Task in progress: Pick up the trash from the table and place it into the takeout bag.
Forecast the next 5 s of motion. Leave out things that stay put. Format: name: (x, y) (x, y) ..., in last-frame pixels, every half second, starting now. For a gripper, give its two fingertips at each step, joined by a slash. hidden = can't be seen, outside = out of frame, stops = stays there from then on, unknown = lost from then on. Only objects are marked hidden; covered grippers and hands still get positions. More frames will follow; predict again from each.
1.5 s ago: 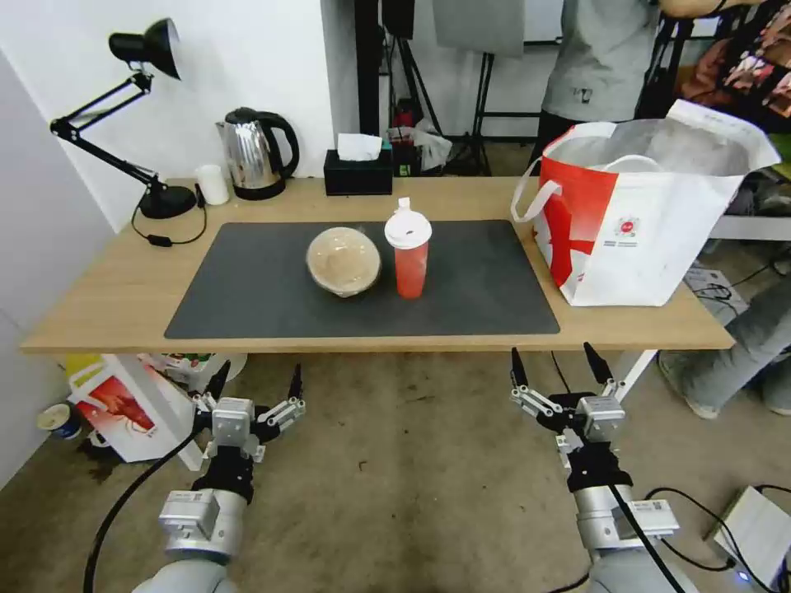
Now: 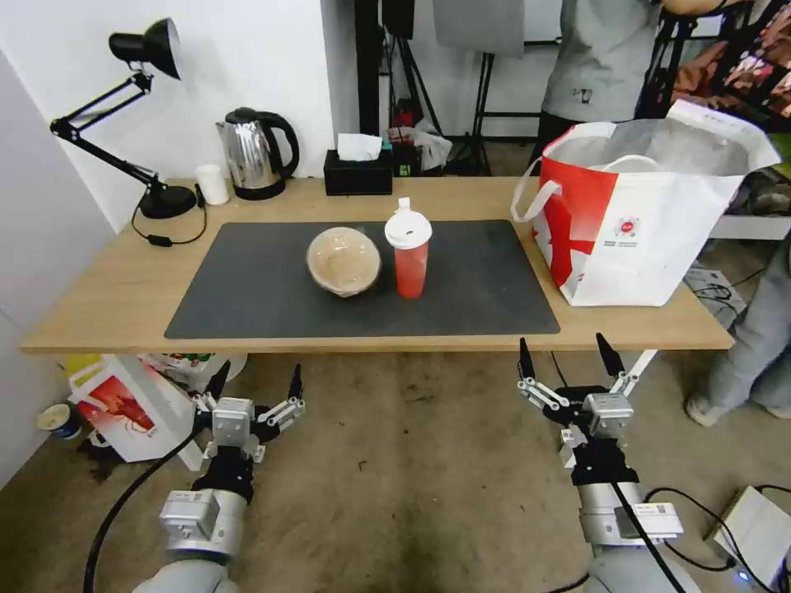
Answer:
right gripper: (523, 338)/(598, 334) (531, 290)/(604, 265) (539, 242)/(611, 197) (546, 207)/(607, 151) (553, 174)/(601, 111) (560, 142)/(596, 71) (519, 205)/(559, 146) (479, 271)/(523, 228) (454, 294)/(494, 259) (442, 286)/(480, 255) (441, 278)/(478, 249)

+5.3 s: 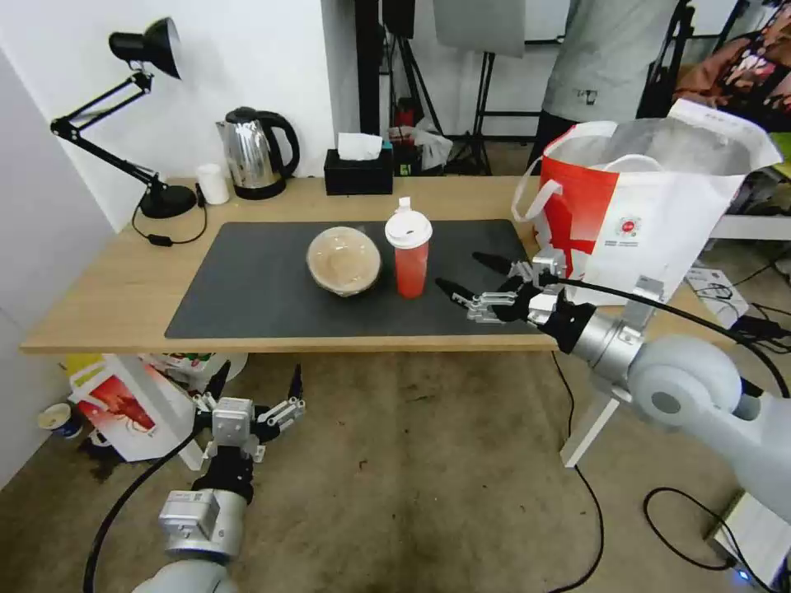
red drink cup with white lid: (409, 251) (409, 251) (409, 251) (409, 251) (409, 251) (409, 251) (409, 251) (409, 251) (409, 250) (404, 249) (392, 255)
right gripper: (435, 279)/(473, 255) (429, 275)/(467, 253) (421, 270)/(459, 250) (409, 262)/(449, 246) (404, 264)/(444, 248) (407, 268)/(447, 250) (411, 266)/(452, 248) (404, 262)/(444, 247) (397, 261)/(436, 248) (385, 261)/(423, 250) (385, 253)/(415, 245)

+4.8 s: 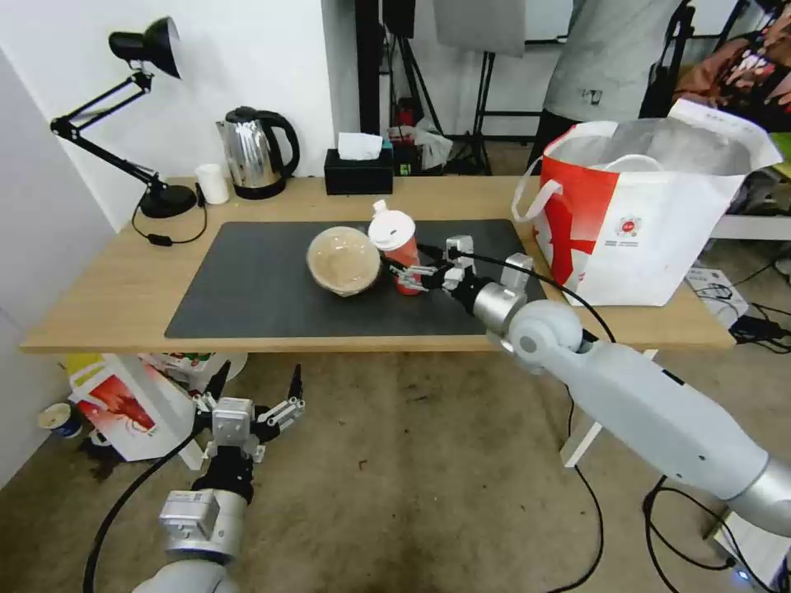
red drink cup with white lid: (397, 248) (382, 267) (373, 278) stops
right gripper: (379, 256)/(415, 245) (395, 249)/(415, 245) (401, 248)/(415, 249) (392, 258)/(415, 258) (382, 268)/(415, 267) (371, 279)/(409, 277) (355, 291)/(394, 284) (348, 287)/(389, 275) (360, 284)/(400, 268) (362, 284)/(400, 267) (350, 288)/(385, 270)

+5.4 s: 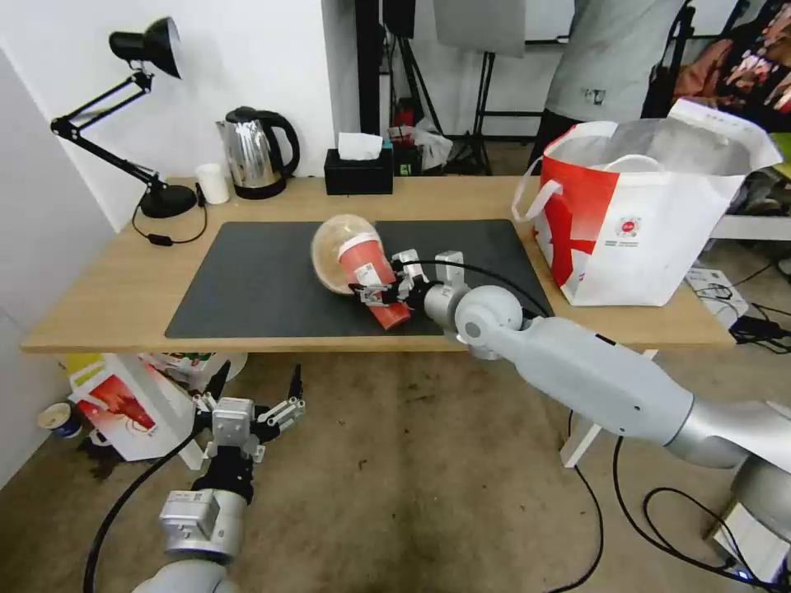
red drink cup with white lid: (373, 278) (385, 266) (396, 253) (411, 233) (440, 184) (462, 131) (484, 78) (527, 40) (551, 37) (560, 53) (577, 50)
beige disposable bowl: (346, 255) (349, 247) (351, 239) (353, 233) stops
right gripper: (349, 285)/(381, 266) (364, 272)/(395, 257) (379, 259)/(409, 249) (397, 238)/(426, 233) (424, 188)/(454, 188) (443, 135)/(476, 138) (462, 81)/(497, 87) (503, 43)/(540, 49) (530, 40)/(566, 42) (544, 58)/(577, 53) (564, 57)/(596, 53)

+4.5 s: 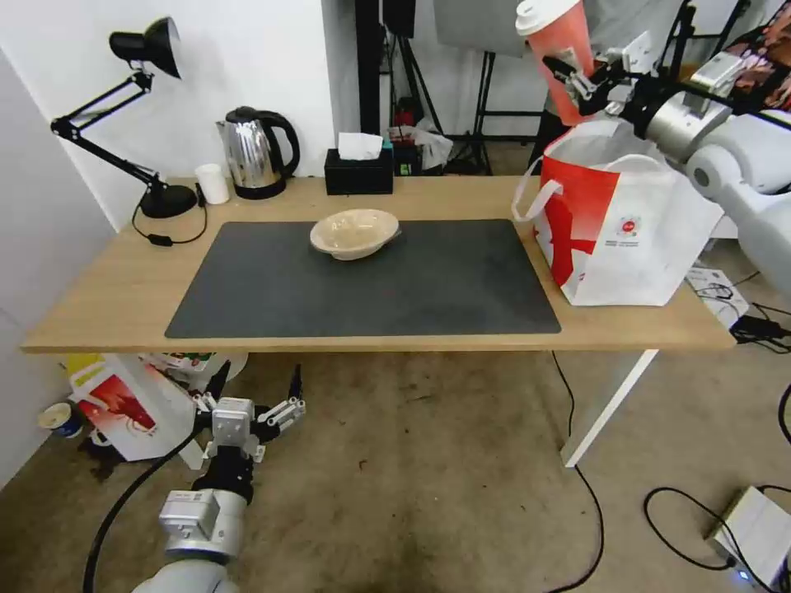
red drink cup with white lid: (560, 53) (577, 50) (595, 47) (606, 49) (613, 55) (616, 62) (612, 72) (609, 82) (623, 92) (642, 98) (659, 99)
right gripper: (544, 58)/(577, 53) (564, 57)/(596, 53) (584, 55)/(614, 52) (597, 60)/(626, 56) (606, 70)/(633, 62) (609, 80)/(638, 64) (605, 90)/(638, 62) (601, 101)/(638, 59) (622, 111)/(670, 54) (645, 118)/(700, 50) (660, 116)/(711, 43)

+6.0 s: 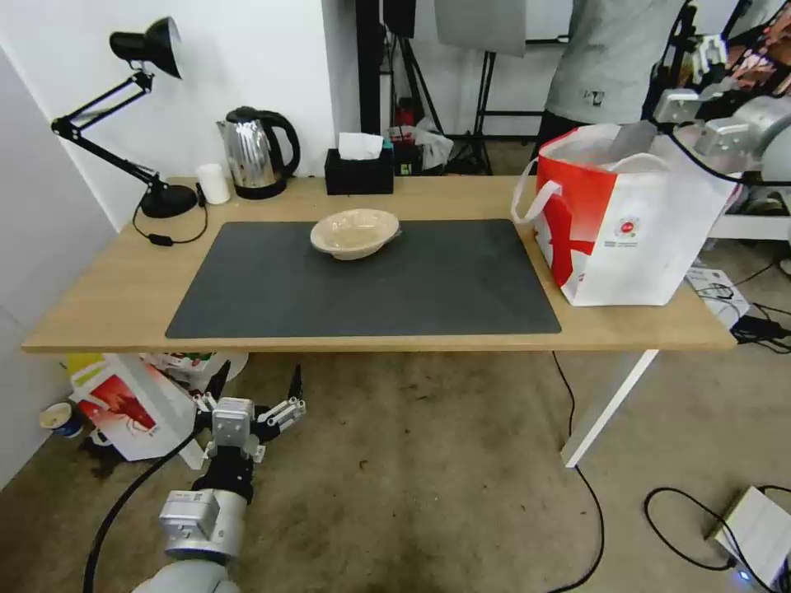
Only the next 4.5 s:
right gripper: (648, 103)/(687, 15) (650, 114)/(711, 35) (650, 124)/(729, 60) (641, 127)/(729, 99) (596, 153)/(677, 140) (571, 207)/(645, 200) (551, 273)/(622, 264) (548, 304)/(618, 299) (552, 315)/(623, 310) (547, 337)/(619, 331)

